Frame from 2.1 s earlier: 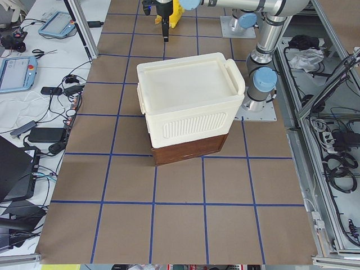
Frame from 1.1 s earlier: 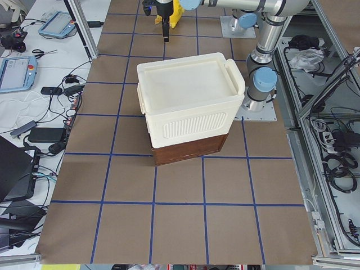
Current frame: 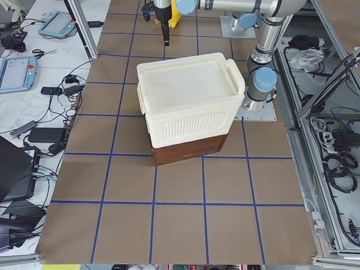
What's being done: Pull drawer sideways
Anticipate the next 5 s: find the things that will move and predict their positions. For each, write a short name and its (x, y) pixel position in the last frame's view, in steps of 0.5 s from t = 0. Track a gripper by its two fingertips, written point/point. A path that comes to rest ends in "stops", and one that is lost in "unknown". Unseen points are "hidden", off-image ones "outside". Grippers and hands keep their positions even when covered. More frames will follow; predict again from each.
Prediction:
black robot gripper: (167, 46)/(167, 42) (173, 62)/(173, 58) (179, 78)/(178, 74) (179, 84)/(178, 80) (178, 91)/(178, 87) (178, 94)/(177, 90) (177, 96)/(176, 92) (176, 98)/(175, 94) stops

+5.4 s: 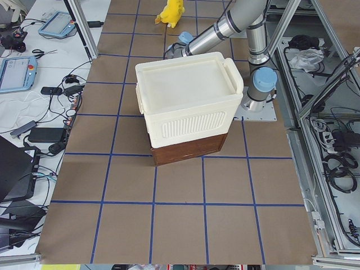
black robot gripper: (176, 98)/(175, 96) (177, 95)/(176, 93) (177, 94)/(177, 92) (178, 93)/(177, 90) (178, 91)/(177, 89) (178, 90)/(178, 88) (178, 89)/(178, 87) (178, 89)/(178, 86) (179, 88)/(178, 85) stops

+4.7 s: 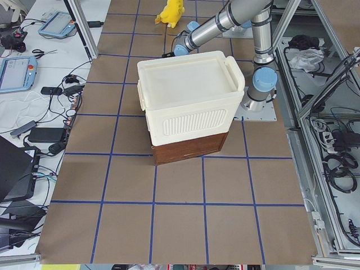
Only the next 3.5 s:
black robot gripper: (179, 87)/(178, 84) (179, 86)/(178, 83) (176, 77)/(175, 74) (172, 64)/(171, 61) (170, 57)/(170, 53) (169, 49)/(169, 46) (171, 46)/(170, 42) (173, 43)/(173, 39)

